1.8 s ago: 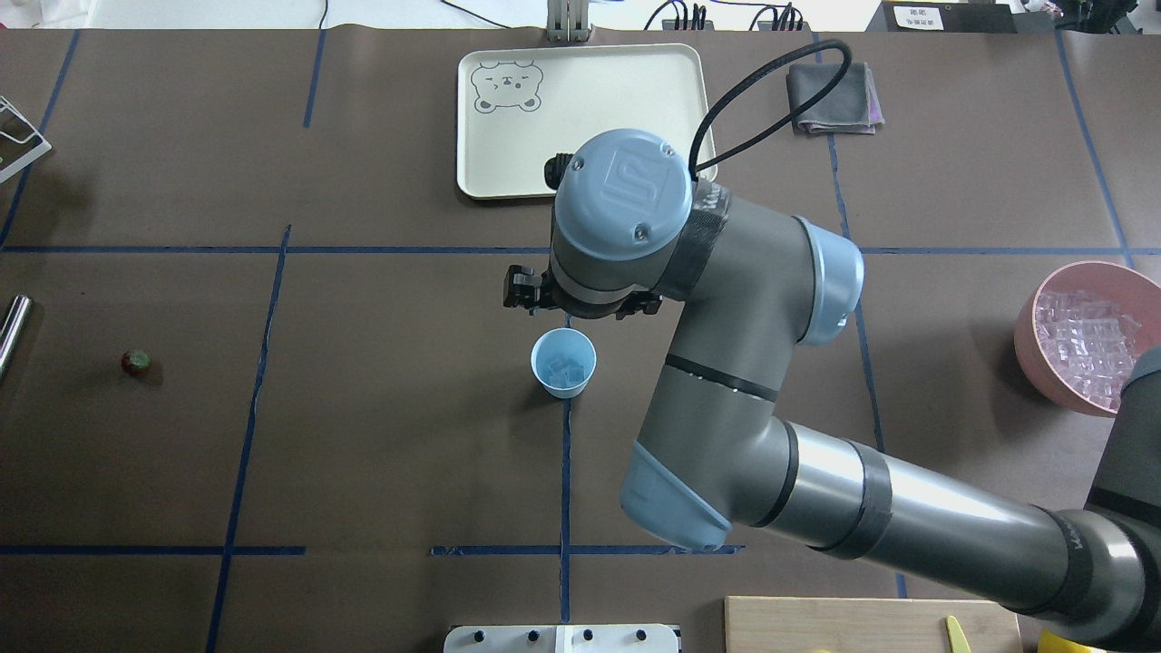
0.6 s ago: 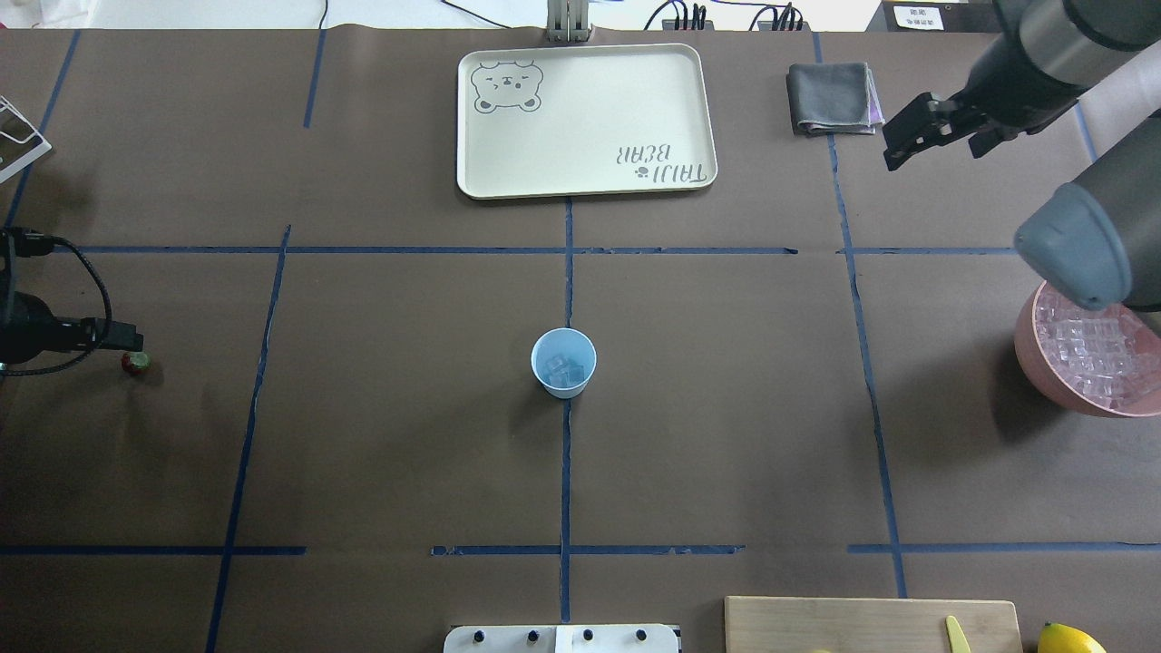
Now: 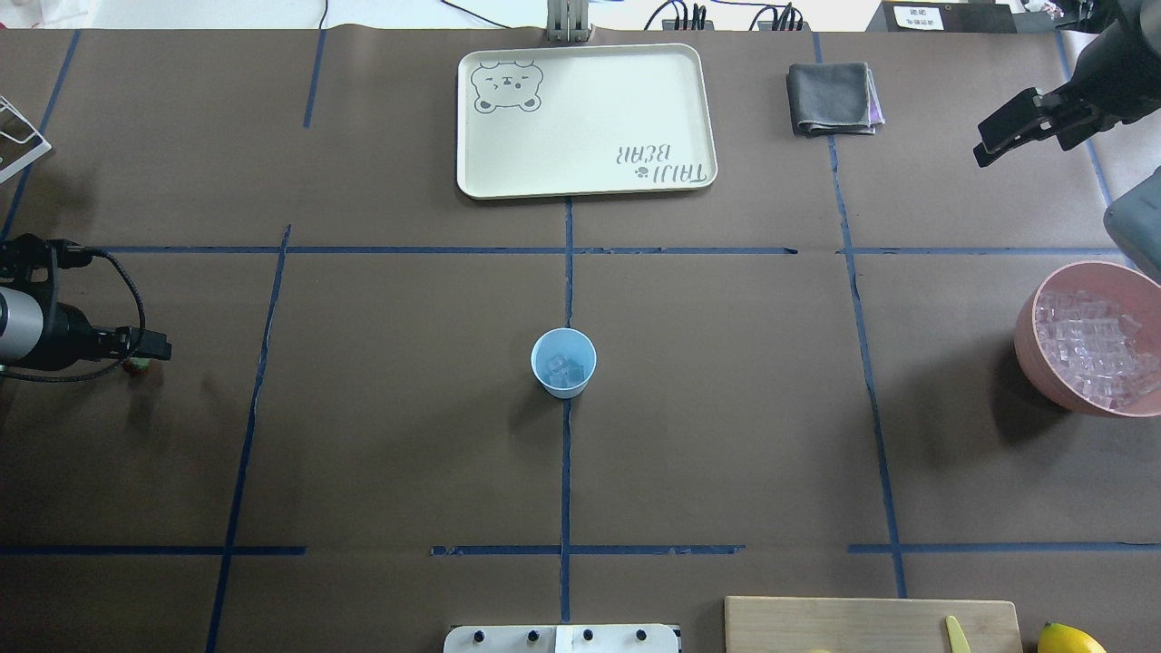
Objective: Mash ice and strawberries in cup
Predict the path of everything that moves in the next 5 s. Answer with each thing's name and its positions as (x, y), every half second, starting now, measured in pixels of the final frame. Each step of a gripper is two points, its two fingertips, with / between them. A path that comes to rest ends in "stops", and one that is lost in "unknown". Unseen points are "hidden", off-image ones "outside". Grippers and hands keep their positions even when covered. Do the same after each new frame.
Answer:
red strawberry: (136, 363) hidden hidden hidden hidden hidden hidden hidden hidden (553, 363) (553, 363)
robot's left gripper: (103, 354)/(167, 353) (108, 363)/(170, 363) (114, 366)/(169, 366) (130, 367)/(153, 366) (154, 346)/(179, 346) (337, 316)/(365, 313) (508, 347)/(537, 343) (547, 343)/(573, 339) (551, 344)/(577, 341) (532, 343)/(593, 336) (513, 332)/(586, 324)
robot's right gripper: (979, 159)/(1056, 144) (983, 158)/(1060, 143) (984, 158)/(1061, 144) (987, 159)/(1064, 145) (1037, 168)/(1115, 154) outside outside outside stops

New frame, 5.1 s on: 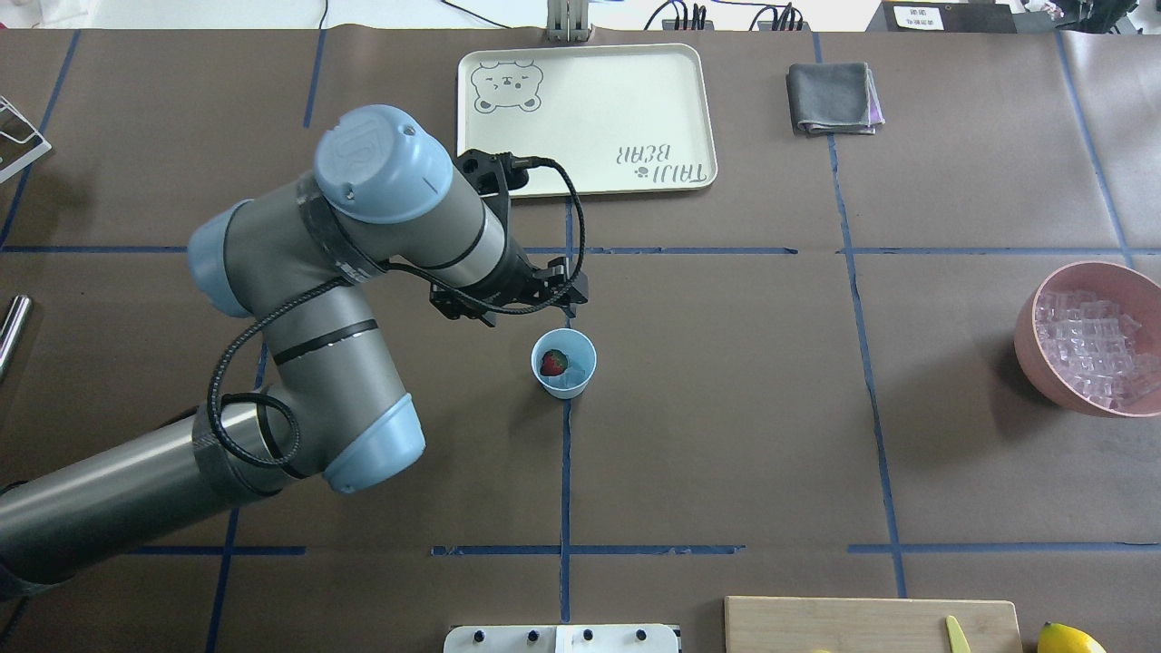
steel muddler with black tip: (4, 352) (4, 352) (4, 352) (4, 352) (4, 352) (4, 352) (4, 352) (5, 352) (5, 352) (19, 324) (53, 270)
robot's left gripper: (493, 318)/(566, 310) (359, 255)/(429, 251) (153, 225)/(219, 234) outside/(46, 271) outside/(17, 301) outside/(11, 315) outside/(30, 341) outside/(35, 351) outside/(29, 352) (9, 338)/(28, 341) (58, 244)/(77, 250)

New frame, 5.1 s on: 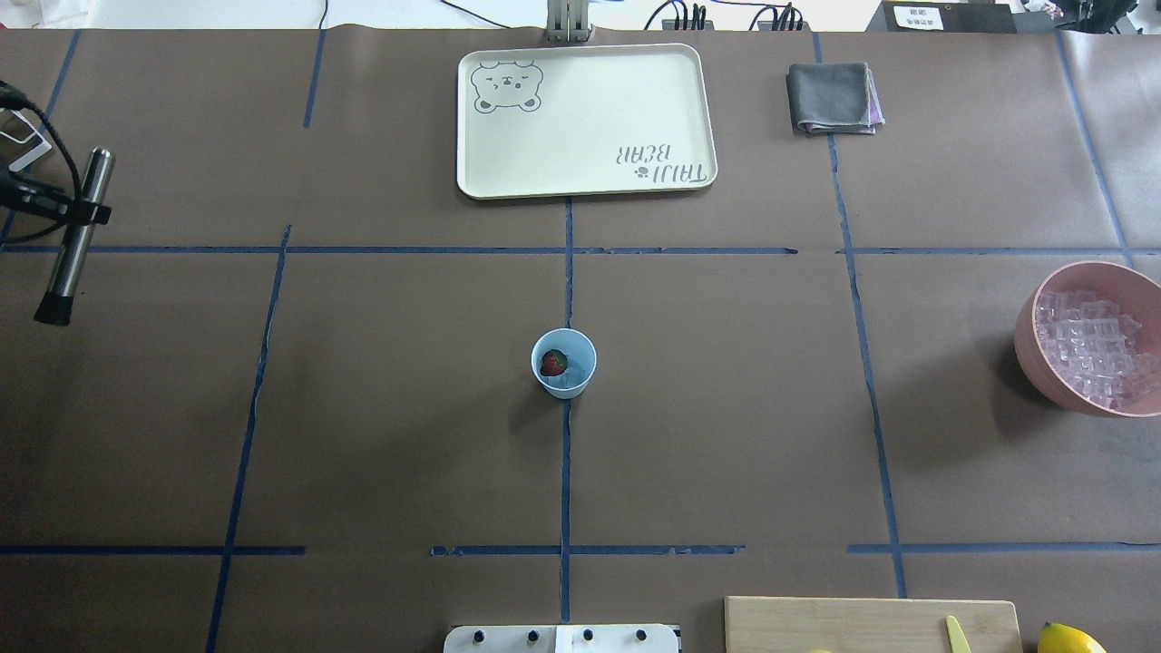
steel muddler with black tip: (76, 238) (264, 187) (425, 223) (504, 263) (497, 256) (516, 278) (543, 308) (550, 315) (554, 323) (556, 329) (558, 333)
robot's left gripper: (90, 208)/(109, 215) (263, 144)/(282, 154) (425, 193)/(442, 204) (502, 232)/(518, 243) (492, 223)/(509, 238) (507, 250)/(525, 267) (539, 279)/(559, 295) (540, 288)/(559, 304) (551, 292)/(570, 307) (551, 299)/(570, 315) (552, 313)/(570, 328)

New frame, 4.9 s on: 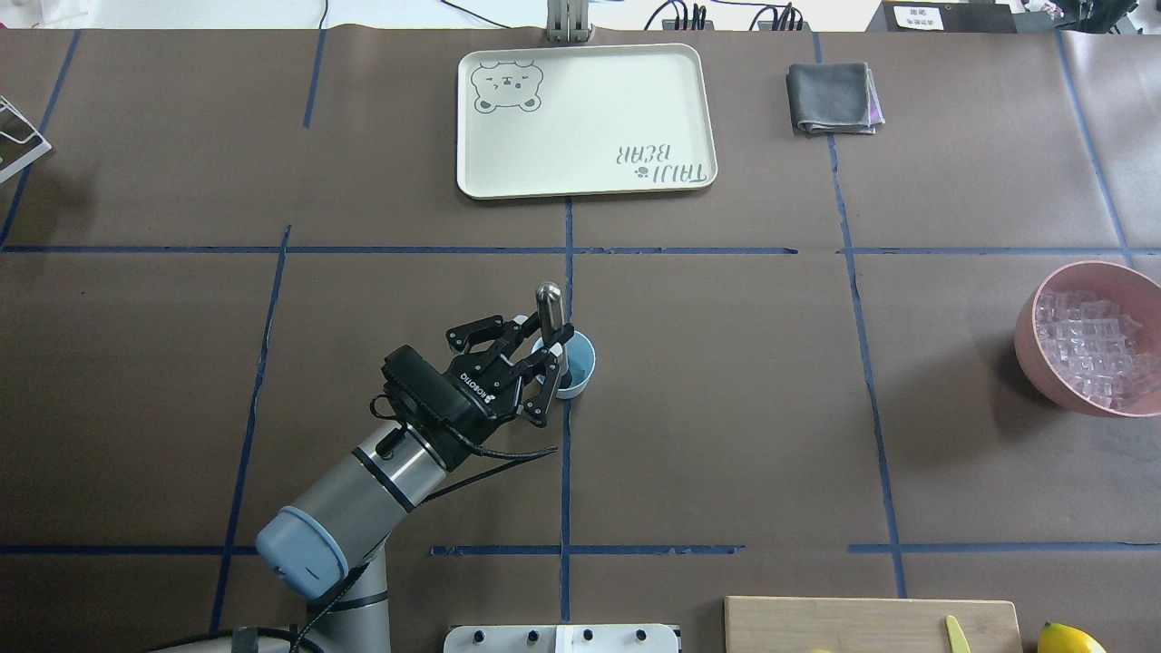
steel muddler with black tip: (557, 334) (560, 330) (544, 309) (490, 251) (390, 198) (215, 197) (90, 268) (27, 321) (0, 346) stops
robot's left gripper: (551, 311)/(570, 326) (553, 314)/(571, 330) (557, 289)/(577, 305) (518, 209)/(541, 224) (386, 160)/(402, 164) (206, 164)/(222, 159) (85, 245)/(101, 238) (31, 308)/(49, 308) outside/(15, 334) outside/(5, 335) outside/(13, 334)

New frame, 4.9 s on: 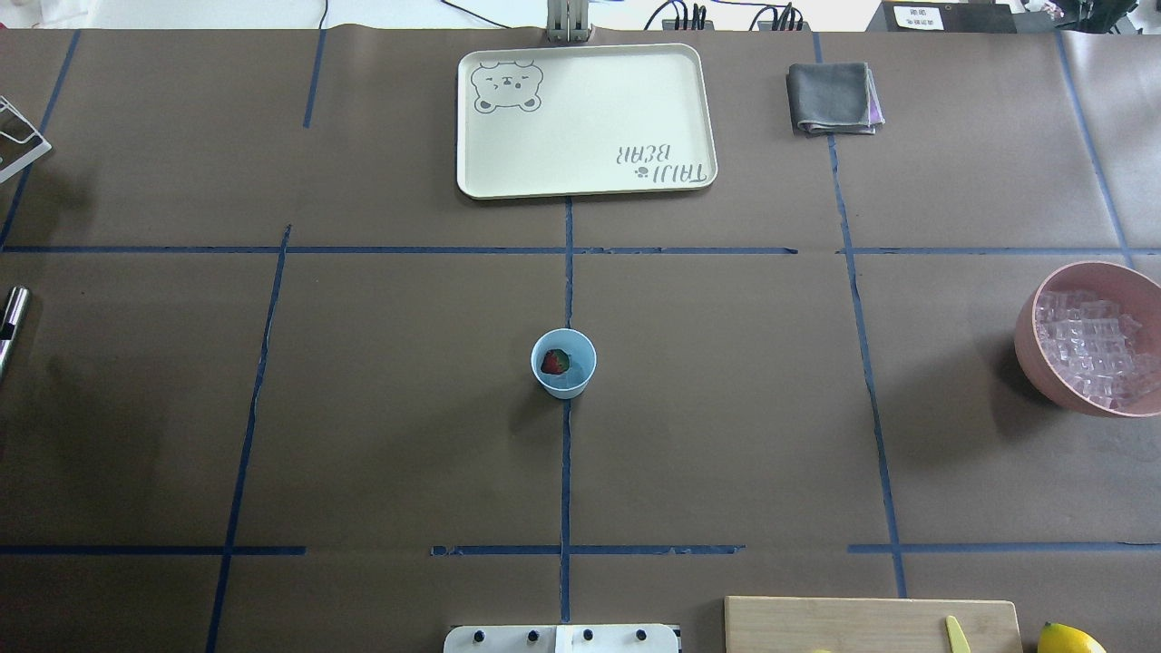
robot's left gripper: outside/(8, 335) outside/(21, 331) outside outside outside outside stops

